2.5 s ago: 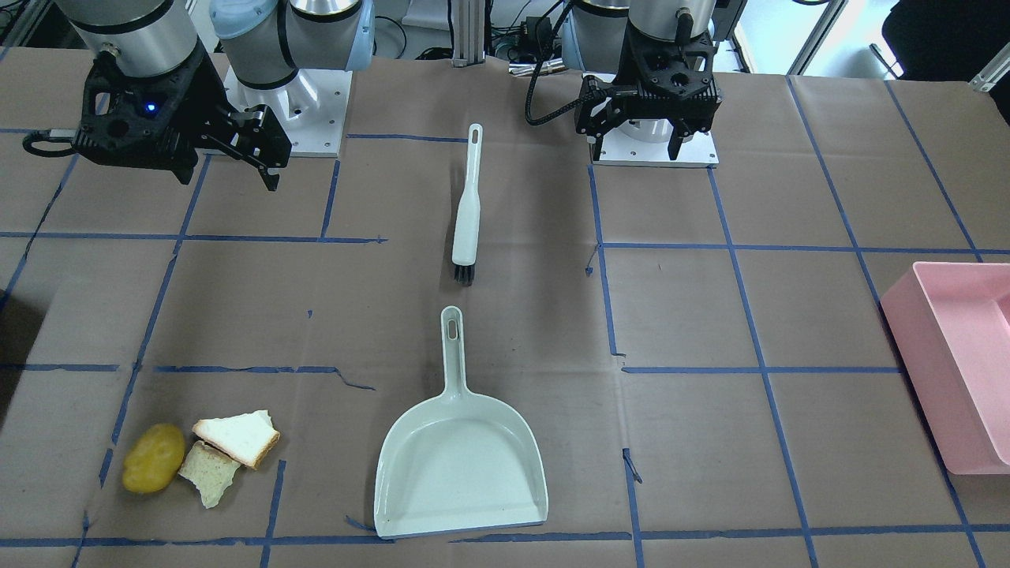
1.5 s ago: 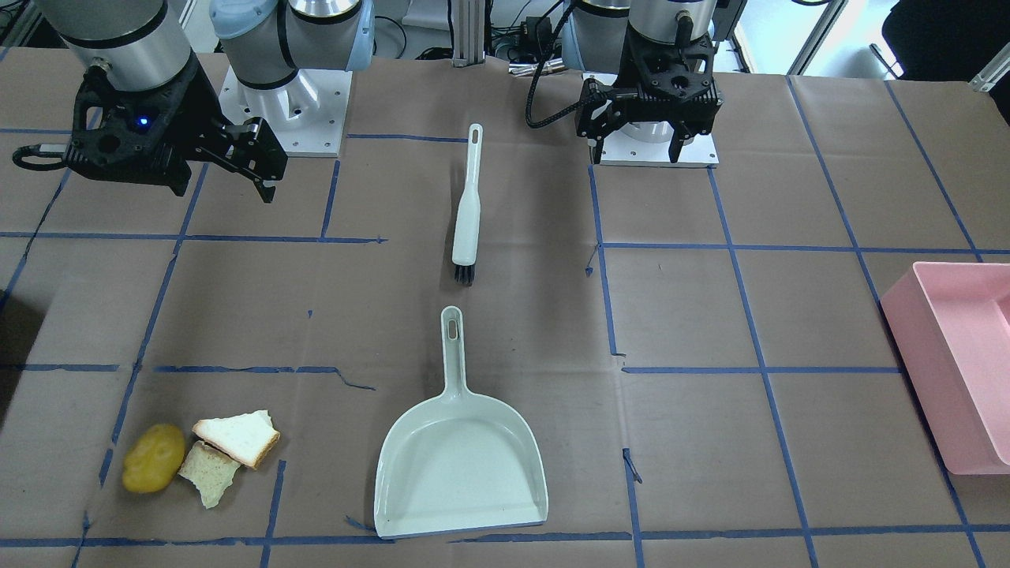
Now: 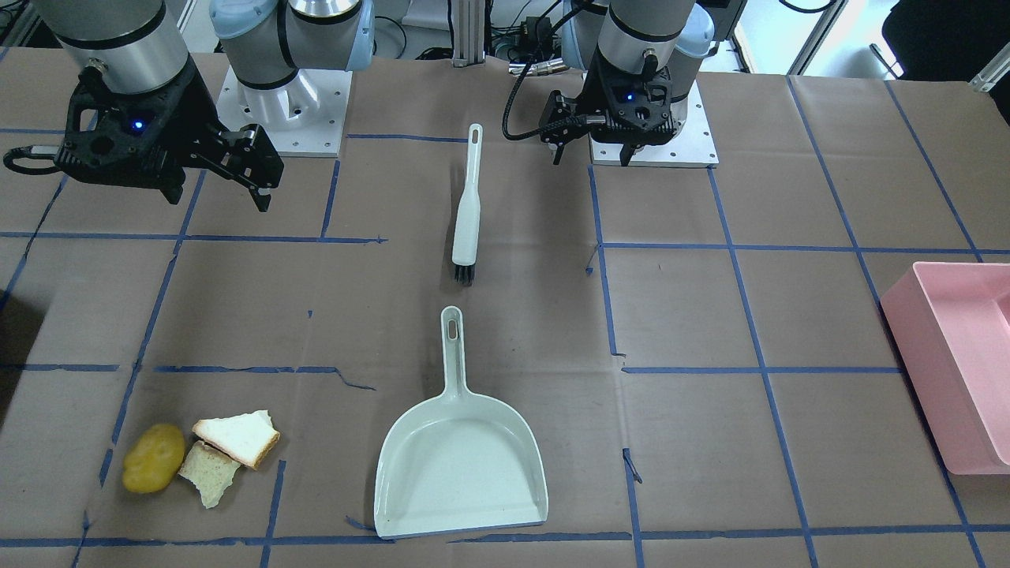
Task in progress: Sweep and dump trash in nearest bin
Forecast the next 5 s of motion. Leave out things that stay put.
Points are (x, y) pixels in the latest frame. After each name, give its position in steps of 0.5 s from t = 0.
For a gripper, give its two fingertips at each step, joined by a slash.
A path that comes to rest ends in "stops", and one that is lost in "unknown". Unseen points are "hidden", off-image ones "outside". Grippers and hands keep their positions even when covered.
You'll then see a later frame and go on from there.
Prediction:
white hand brush: (467, 208) (467, 208) (467, 208) (467, 208) (467, 208) (467, 208) (467, 208) (465, 208) (463, 207) (477, 202) (509, 192)
robot's left gripper: (618, 162)/(556, 160) (558, 141)/(499, 140) (536, 143)/(483, 143) (515, 151)/(465, 147) (495, 163)/(445, 161) (497, 166)/(449, 163) (494, 173)/(450, 169) (488, 171)/(457, 168) (479, 164)/(456, 160) (478, 152)/(464, 150) (509, 138)/(495, 136)

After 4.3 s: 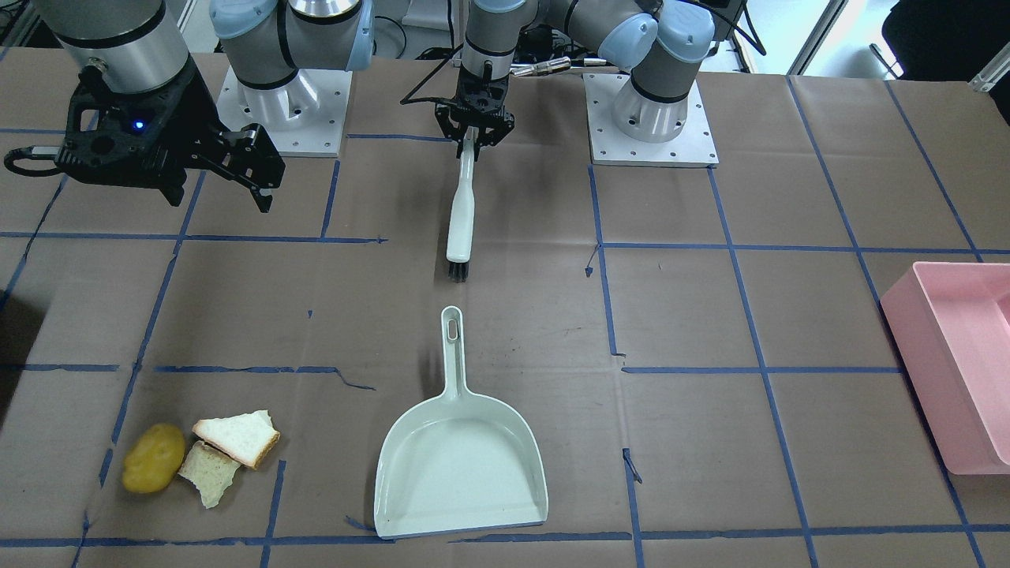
white hand brush: (462, 207) (494, 197) (528, 188) (587, 197) (638, 206) (645, 208) (647, 212) (646, 219) (647, 229) stops
robot's left gripper: (474, 159)/(460, 157) (488, 144)/(475, 142) (542, 131)/(527, 129) (601, 124)/(585, 123) (647, 135)/(630, 135) (654, 138)/(636, 138) (650, 138)/(633, 138) (650, 146)/(633, 145) (648, 157)/(631, 157) (639, 159)/(622, 159) (641, 151)/(623, 151)
robot's right gripper: (264, 209)/(183, 202) (264, 209)/(183, 202) (265, 209)/(184, 202) (268, 217)/(187, 210) (312, 226)/(232, 222) (372, 246)/(295, 243) (461, 271)/(390, 269) (486, 287)/(419, 286) (490, 338)/(429, 337) (483, 359)/(423, 358) (481, 365)/(422, 363)

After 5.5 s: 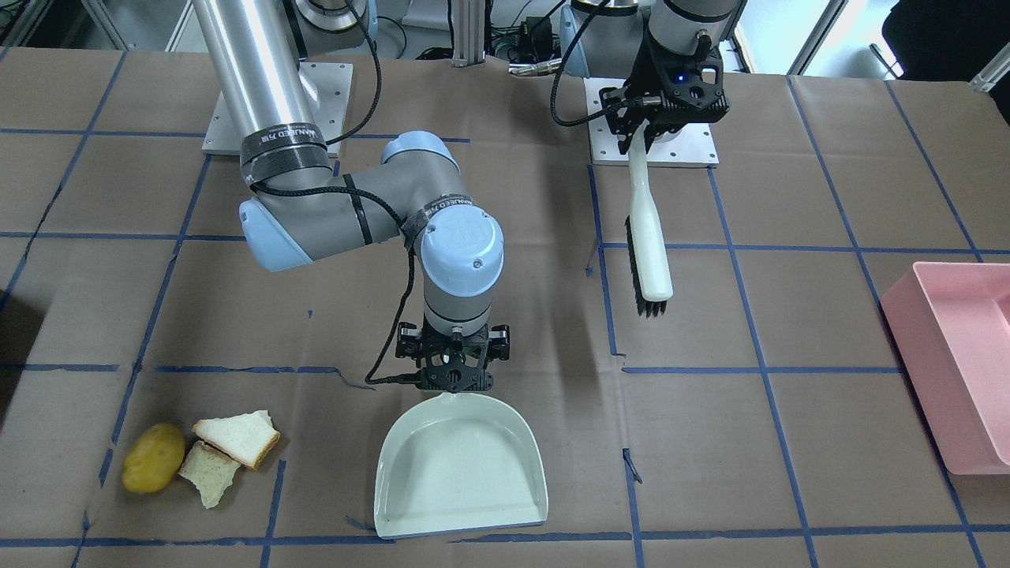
white hand brush: (647, 224) (657, 221) (666, 218) (666, 216) (661, 216) (660, 216) stops
pale green dustpan: (459, 450) (455, 451) (452, 452) (449, 452) (439, 442) (417, 421) (351, 414) (271, 411) (176, 393) (92, 377) (61, 375)
robot's left gripper: (641, 150)/(623, 151) (661, 148)/(643, 150) (664, 143)/(646, 145) (653, 143)/(635, 145) (650, 143)/(633, 145) (649, 144)/(631, 146) stops
robot's right gripper: (480, 365)/(421, 363) (474, 365)/(428, 363) (461, 367)/(439, 366) (460, 367)/(439, 366) (458, 351)/(436, 350) (443, 327)/(419, 326) (380, 315)/(356, 314) (285, 307)/(258, 309) (164, 290)/(136, 297) (43, 280)/(14, 293) outside

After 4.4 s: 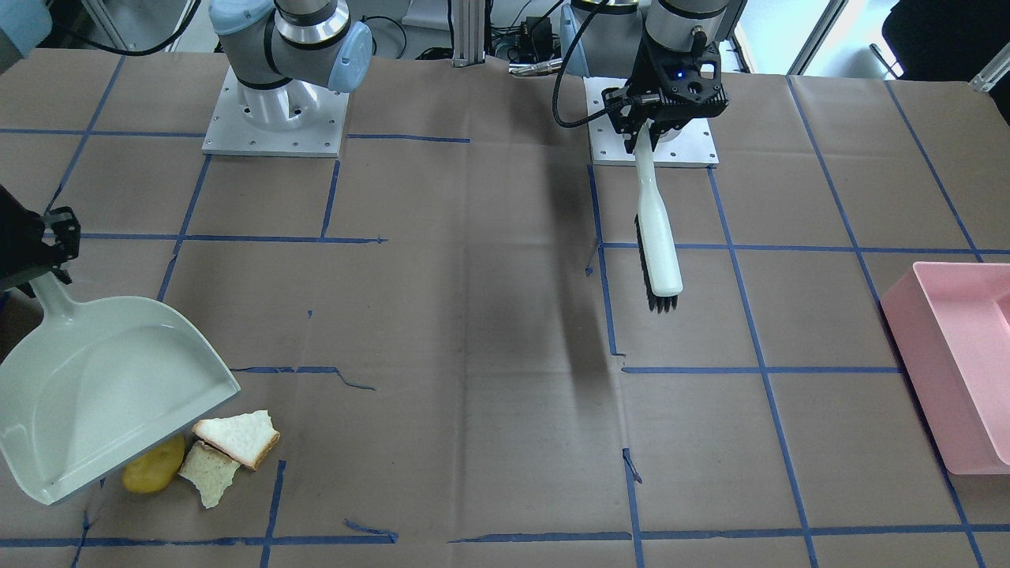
white hand brush: (655, 219) (653, 219) (651, 219) (618, 238) (557, 272) (495, 307) (434, 338) (380, 372) (336, 409) (303, 427) (295, 440)
pale green dustpan: (98, 377) (67, 375) (37, 373) (26, 383) (33, 403) (40, 422) (48, 431) (54, 429) (60, 430) stops
robot's left gripper: (647, 149)/(630, 150) (644, 149)/(627, 150) (643, 149)/(626, 150) (642, 149)/(625, 150) (628, 164)/(610, 165) (544, 217)/(526, 216) (448, 253)/(429, 250) (409, 287)/(390, 283) (367, 323)/(348, 320) (328, 342)/(310, 340) (328, 355)/(311, 354)
robot's right gripper: (64, 280)/(35, 292) outside outside outside outside outside outside outside outside outside outside

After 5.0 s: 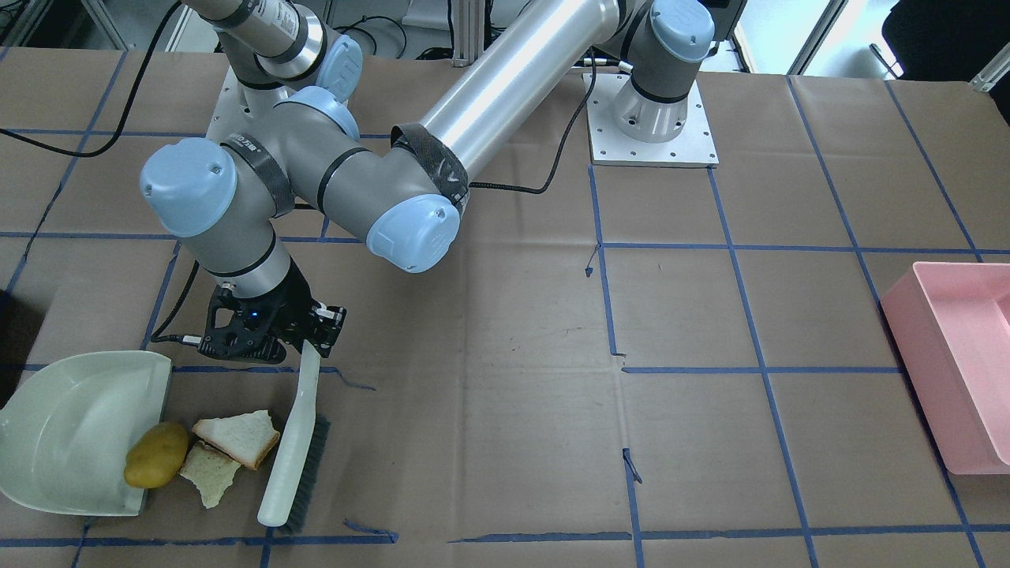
white hand brush: (297, 440) (277, 437) (257, 434) (225, 429) (163, 413) (133, 391) (103, 369) (126, 365) (174, 370) (219, 367) (249, 334)
pale green dustpan: (66, 431) (66, 431) (66, 432) (66, 432) (66, 432) (68, 433) (69, 434) (72, 434) (77, 434) (81, 430) (83, 413)
yellow potato: (156, 454) (150, 457) (144, 460) (128, 465) (89, 476) (71, 471) (53, 467) (50, 466) (55, 466) (58, 463) (58, 445)
larger white bread piece: (240, 435) (230, 435) (219, 435) (194, 434) (135, 430) (134, 428) (132, 425) (133, 425) (136, 427) (139, 424) (141, 406)
smaller beige bread piece: (208, 472) (202, 474) (196, 476) (178, 476) (131, 470) (122, 470) (113, 470) (113, 471) (118, 471) (122, 468) (122, 451)
robot's left gripper: (328, 354)/(310, 353) (316, 360)/(299, 358) (302, 355)/(285, 353) (261, 351)/(244, 350) (200, 327)/(181, 326) (150, 300)/(130, 298) (119, 281)/(97, 279) (118, 264)/(97, 264) (186, 293)/(165, 294) (250, 267)/(230, 268) (293, 201)/(273, 204)

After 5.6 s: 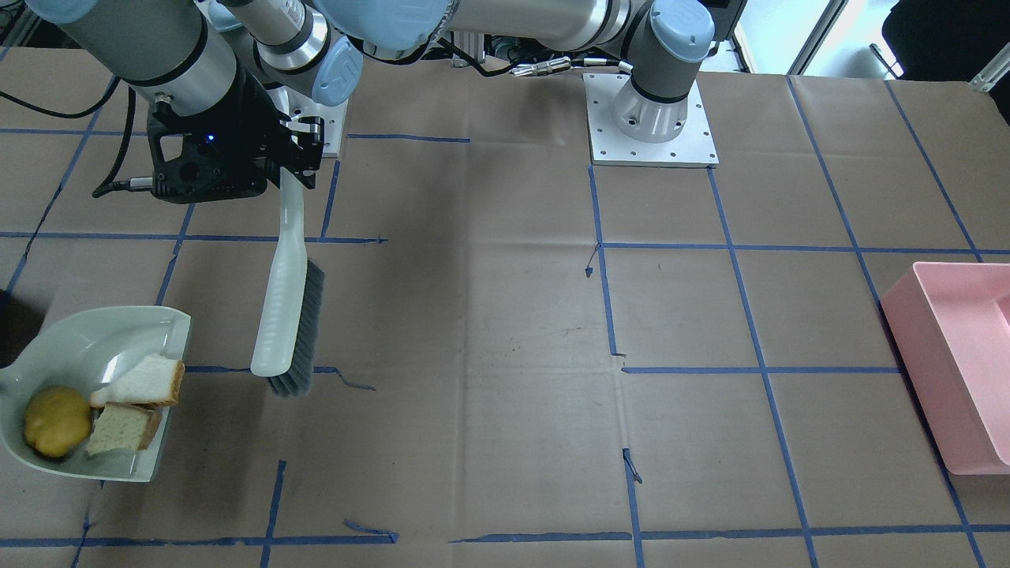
white hand brush: (287, 292) (342, 282) (397, 271) (455, 244) (460, 230) (464, 216) (471, 204) (490, 200) (501, 198) stops
pale green dustpan: (85, 390) (74, 354) (60, 320) (11, 293) hidden hidden hidden hidden hidden hidden hidden
yellow potato: (57, 421) (43, 384) (30, 350) hidden hidden hidden hidden hidden hidden hidden hidden
larger white bread piece: (144, 383) (133, 349) (119, 315) (60, 288) hidden hidden hidden hidden hidden hidden hidden
smaller beige bread piece: (123, 429) (112, 395) (96, 361) (33, 332) hidden hidden hidden hidden hidden hidden hidden
robot's left gripper: (313, 184)/(291, 187) (353, 186)/(331, 188) (411, 183)/(391, 185) (463, 171)/(447, 172) (486, 165)/(471, 165) (475, 146)/(461, 146) (480, 144)/(465, 144) (476, 144)/(459, 144) (474, 150)/(450, 149) (479, 154)/(437, 152) (496, 157)/(446, 150)

